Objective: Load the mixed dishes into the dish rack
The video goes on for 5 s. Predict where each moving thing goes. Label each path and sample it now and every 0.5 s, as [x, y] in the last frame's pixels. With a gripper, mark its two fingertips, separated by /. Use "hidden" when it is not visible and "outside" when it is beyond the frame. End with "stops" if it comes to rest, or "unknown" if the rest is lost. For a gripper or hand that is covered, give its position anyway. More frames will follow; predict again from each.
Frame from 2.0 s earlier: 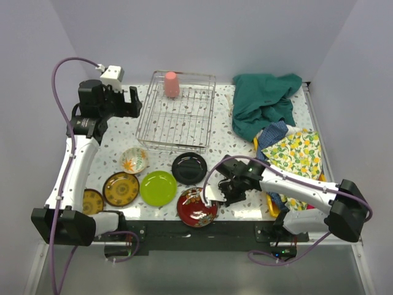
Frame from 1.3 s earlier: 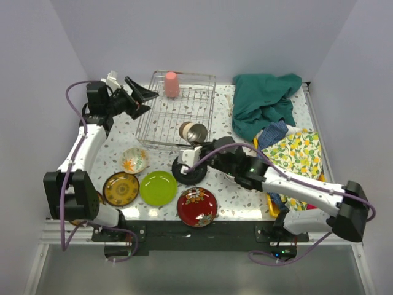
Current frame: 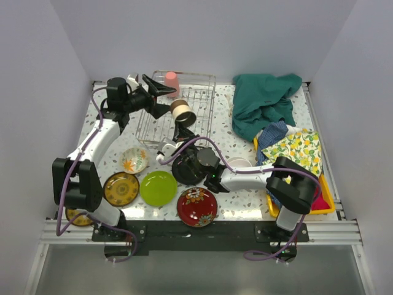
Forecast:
brown and cream cup: [182, 112] [182, 111] [181, 111] [180, 111] [180, 111] [182, 93] [191, 74] [193, 76] [193, 79] [192, 84] [192, 88]
robot's left gripper: [173, 106]/[175, 90] [173, 106]/[176, 91] [173, 106]/[176, 92] [173, 107]/[177, 93] [176, 109]/[180, 96] [180, 93]/[184, 83] [188, 59]/[199, 61] [185, 64]/[199, 69] [186, 68]/[199, 72] [184, 78]/[196, 82] [183, 70]/[200, 76]
robot's right gripper: [176, 123]/[177, 122] [175, 121]/[175, 121] [174, 121]/[174, 120] [174, 120]/[174, 120] [173, 120]/[173, 119] [177, 133]/[183, 121] [202, 155]/[208, 133] [216, 160]/[223, 138] [221, 158]/[229, 136] stops

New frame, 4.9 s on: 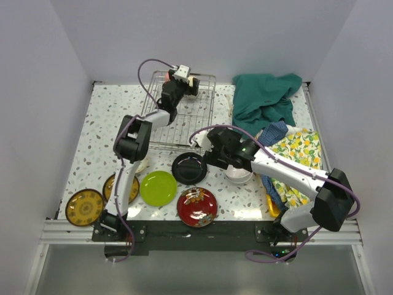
white bowl: [238, 169] [238, 169] [238, 169] [238, 169] [239, 168] [231, 156] [196, 124] [166, 121] [162, 118] [160, 120] [161, 121]
robot's left gripper: [184, 74]/[199, 80] [176, 56]/[195, 63] [145, 75]/[167, 87] [131, 100]/[151, 110] [130, 103]/[150, 113] [105, 113]/[127, 116] [111, 128]/[129, 129] [116, 134]/[133, 136] stops
robot's right gripper: [221, 157]/[230, 136] [223, 154]/[233, 133] [233, 177]/[235, 156] [243, 184]/[242, 167] [241, 179]/[241, 178] [234, 165]/[234, 165] [189, 126]/[190, 125] [159, 119]/[160, 119] [159, 115]/[159, 115] [156, 117]/[157, 117] [157, 119]/[157, 119]

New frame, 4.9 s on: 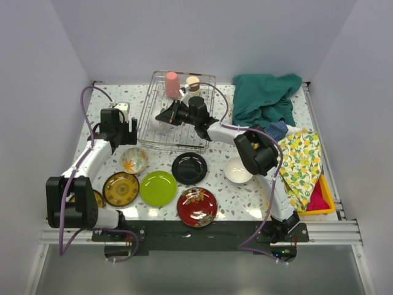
white bowl: [160, 120] [165, 122] [178, 126] [181, 126] [181, 126] [181, 126] [181, 126] [183, 126] [189, 128] [197, 130] [197, 130]
white bowl: [238, 170] [238, 170] [238, 170] [238, 170] [238, 170] [240, 170] [243, 165] [236, 130] [232, 108] [227, 108] [197, 106]
robot's left gripper: [116, 137]/[134, 138] [116, 137]/[134, 138] [116, 132]/[134, 133] [117, 127]/[136, 128] [114, 121]/[133, 122] [109, 121]/[129, 121] [144, 100]/[144, 100] [164, 115]/[164, 115] [179, 123]/[179, 123] [179, 123]/[179, 123] [133, 103]/[133, 103]
robot's right gripper: [157, 118]/[157, 119] [167, 120]/[169, 121] [185, 129]/[192, 129] [222, 151]/[228, 143] [236, 182]/[239, 173] [235, 187]/[236, 182] [238, 178]/[238, 178] [226, 144]/[226, 143] [223, 114]/[224, 114] [221, 117]/[222, 116] [189, 114]/[189, 114]

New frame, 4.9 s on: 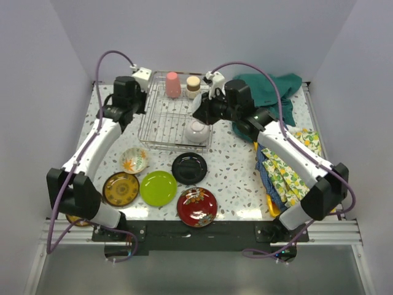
white bowl: [201, 106] [172, 104] [160, 113] [154, 116] [153, 117] [154, 120] [160, 123] [168, 130] [168, 130] [166, 125] [165, 121]
robot's left gripper: [142, 102]/[142, 102] [112, 123]/[112, 123] [110, 128]/[110, 128] [111, 134]/[111, 134] [113, 134]/[113, 134] [115, 135]/[115, 135] [118, 131]/[118, 131] [121, 129]/[121, 129] [130, 134]/[130, 134] [133, 137]/[133, 137] [125, 138]/[135, 139]
robot's right gripper: [194, 114]/[195, 114] [165, 106]/[165, 106] [153, 112]/[153, 112] [146, 113]/[146, 113] [148, 116]/[148, 116] [152, 119]/[152, 119] [164, 125]/[168, 124] [177, 122]/[178, 121] [173, 140]/[173, 140] [169, 131]/[169, 131] [172, 128]/[172, 128]

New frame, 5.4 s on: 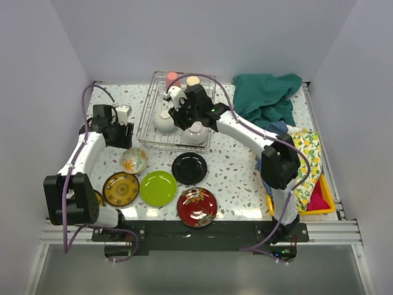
white bowl: [195, 132] [195, 132] [195, 132] [195, 129] [195, 125] stops
floral patterned bowl: [134, 160] [134, 160] [137, 160] [136, 161] [131, 165] [130, 161] [135, 145] [141, 140] [145, 135] [147, 131] [147, 131]
robot's left gripper: [119, 143]/[131, 145] [126, 152]/[130, 153] [127, 154]/[129, 155] [126, 155]/[127, 155] [120, 158]/[121, 158] [118, 153]/[119, 153] [124, 137]/[124, 137] [130, 134]/[131, 134] [134, 129]/[135, 129] [135, 125]/[136, 125] [136, 125]/[136, 125]
robot's right gripper: [175, 124]/[179, 119] [185, 132]/[186, 129] [192, 141]/[192, 141] [200, 133]/[201, 133] [199, 130]/[201, 127] [193, 130]/[197, 125] [179, 140]/[181, 130] [175, 141]/[178, 132] [170, 139]/[174, 131] [155, 158]/[152, 145] [153, 155]/[150, 146]

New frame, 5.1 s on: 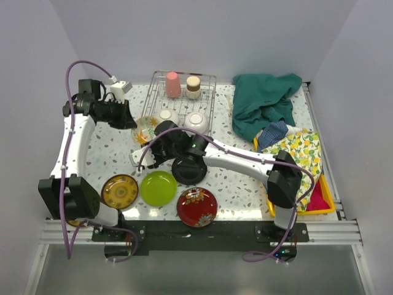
white bowl: [195, 124] [195, 124] [195, 124] [196, 124] [196, 124] [198, 124] [199, 124] [200, 123] [200, 123] [200, 123] [203, 121]
floral patterned bowl: [147, 131] [149, 134] [172, 112] [169, 126] [171, 132] [177, 133] [181, 135] [183, 137] [185, 139] [185, 139] [189, 138]
robot's left gripper: [136, 125]/[137, 125] [130, 118]/[138, 120] [117, 100]/[132, 101] [121, 108]/[134, 110] [119, 110]/[133, 112] [121, 110]/[135, 112] [122, 109]/[136, 111] [122, 110]/[136, 113] [127, 118]/[130, 119] [140, 129]/[140, 129] [146, 130]/[146, 130]
robot's right gripper: [152, 153]/[150, 145] [153, 148]/[153, 148] [171, 116]/[171, 115] [167, 123]/[167, 123] [172, 127]/[172, 127] [177, 127]/[180, 129] [188, 130]/[193, 130] [196, 115]/[202, 111] [211, 119]/[219, 115] [217, 125]/[225, 121] [221, 128]/[229, 124]

